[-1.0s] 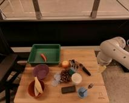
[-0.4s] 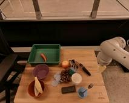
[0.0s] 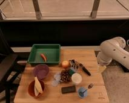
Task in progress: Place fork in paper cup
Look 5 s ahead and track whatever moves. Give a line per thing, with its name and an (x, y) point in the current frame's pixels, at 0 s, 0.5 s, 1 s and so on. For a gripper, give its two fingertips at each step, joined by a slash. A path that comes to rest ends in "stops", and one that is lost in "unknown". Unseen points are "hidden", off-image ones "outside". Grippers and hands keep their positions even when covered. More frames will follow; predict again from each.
metal fork: (87, 89) (87, 89) (87, 89) (87, 89) (87, 89) (87, 89) (87, 89) (87, 89) (89, 86) (95, 78) (92, 71)
robot's right gripper: (99, 73)/(96, 61) (99, 73)/(96, 61) (99, 73)/(96, 61) (97, 79)/(93, 66) (96, 86)/(90, 73) (93, 90)/(87, 78) (90, 93)/(85, 82) (89, 89)/(88, 86) (92, 84)/(92, 83) (99, 76)/(98, 75) (97, 69)/(97, 68)

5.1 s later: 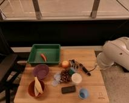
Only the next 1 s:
metal fork: (92, 70) (87, 70) (82, 73)
robot's right gripper: (96, 68)/(96, 67) (91, 68)/(91, 67) (85, 71)/(85, 69)

